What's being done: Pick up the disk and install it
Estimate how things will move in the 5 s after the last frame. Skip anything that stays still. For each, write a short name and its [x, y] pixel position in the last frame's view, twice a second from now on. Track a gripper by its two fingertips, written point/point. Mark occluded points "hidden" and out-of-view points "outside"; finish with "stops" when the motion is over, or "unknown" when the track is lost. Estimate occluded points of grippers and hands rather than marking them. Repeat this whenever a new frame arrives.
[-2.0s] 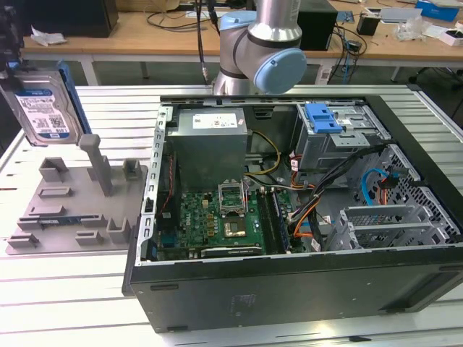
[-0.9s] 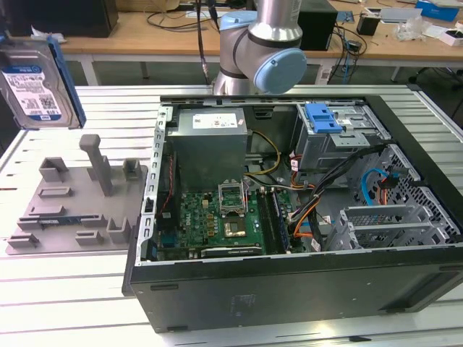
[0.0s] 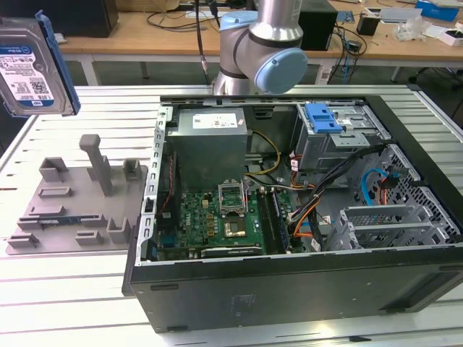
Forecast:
hard disk in blue caddy: [25, 67] [27, 67] [30, 67] [34, 68] [39, 69] [47, 71] [60, 74] [73, 77] [89, 80] [105, 84] [122, 87]
gripper: outside outside [4, 36]/outside [9, 36]/outside [14, 37]/[5, 46] [22, 38]/[13, 47] [38, 41]/[29, 50] [54, 44]/[46, 53] [68, 46]/[61, 56] [84, 50]/[77, 60] [102, 53]/[97, 64]

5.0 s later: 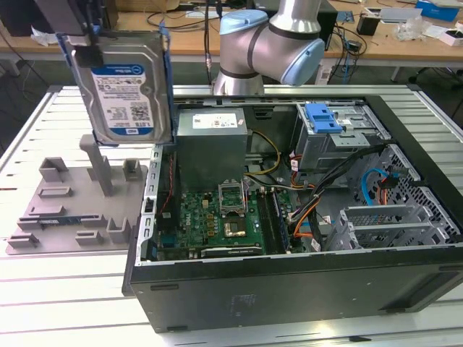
hard disk in blue caddy: [122, 87] [137, 91] [162, 96] [185, 101] [208, 105] [240, 110] [272, 115] [291, 118] stops
gripper: [102, 53]/[97, 64] [120, 57]/[115, 68] [142, 62]/[139, 73] [163, 65]/[160, 77] [189, 70]/[189, 82] [221, 75]/[222, 88] [265, 83]/[270, 96] [268, 83]/[273, 97] stops

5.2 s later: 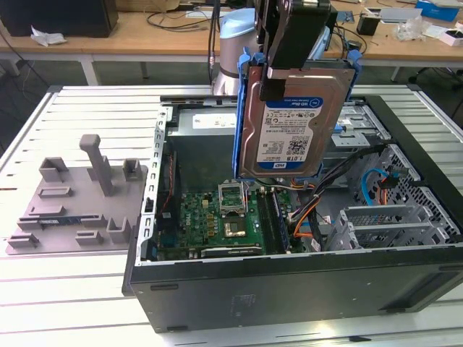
hard disk in blue caddy: [291, 118] [292, 118] [292, 119] [292, 119] [302, 123] [314, 129] [329, 138] [346, 146] [362, 154] [378, 159] [393, 164]
gripper: [269, 83]/[273, 97] [269, 84]/[274, 99] [270, 85]/[274, 101] [270, 85]/[274, 101] [278, 87]/[283, 103] [289, 93]/[295, 110] [303, 103]/[311, 121] [317, 110]/[325, 129] [337, 119]/[347, 140] [356, 125]/[367, 146] [372, 129]/[385, 151]

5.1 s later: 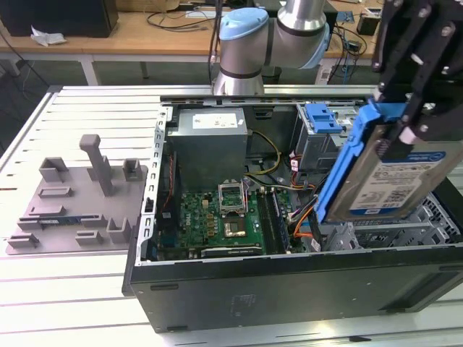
hard disk in blue caddy: [396, 166] [404, 162] [413, 158] [422, 153] [425, 151] [423, 152] [423, 152] [425, 152] [426, 152] [427, 153] [427, 156]
gripper: [377, 130]/[389, 151] [404, 130]/[418, 151] [421, 129]/[436, 150] [420, 122]/[434, 141] [411, 118]/[424, 136] [410, 119]/[422, 137] [410, 119]/[422, 137] [410, 119]/[422, 137] [412, 119]/[425, 137] stops

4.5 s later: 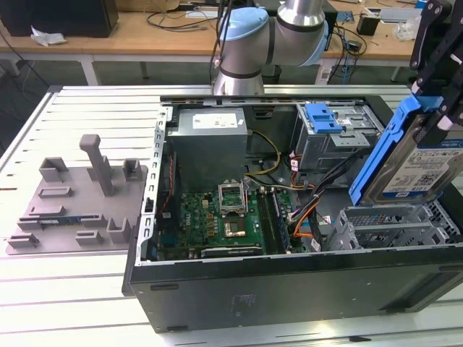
hard disk in blue caddy: [427, 153] [427, 156] [427, 158] [428, 160] [427, 161] [427, 162] [425, 164] [425, 165] stops
gripper: [412, 120]/[425, 139] [412, 122]/[425, 141] [413, 126]/[426, 145] [413, 128]/[426, 146] [412, 128]/[425, 147] [411, 130]/[424, 149] [410, 132]/[423, 150] [410, 133]/[422, 152] [409, 134]/[422, 153] stops

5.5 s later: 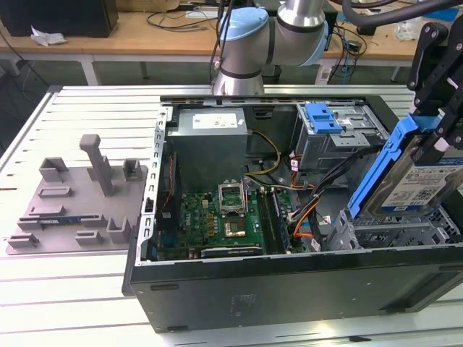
hard disk in blue caddy: [425, 170] [424, 171] [424, 171] [421, 173] [418, 176] [416, 179] [413, 182] [411, 185] [407, 191] [403, 196] [399, 202]
gripper: [410, 138]/[422, 157] [410, 139]/[422, 158] [409, 140]/[422, 159] [408, 142]/[420, 161] [404, 145]/[416, 163] [401, 149]/[413, 167] [399, 152]/[410, 170] [397, 156]/[408, 174] [393, 162]/[403, 180] [389, 168]/[399, 186] [385, 174]/[394, 193]

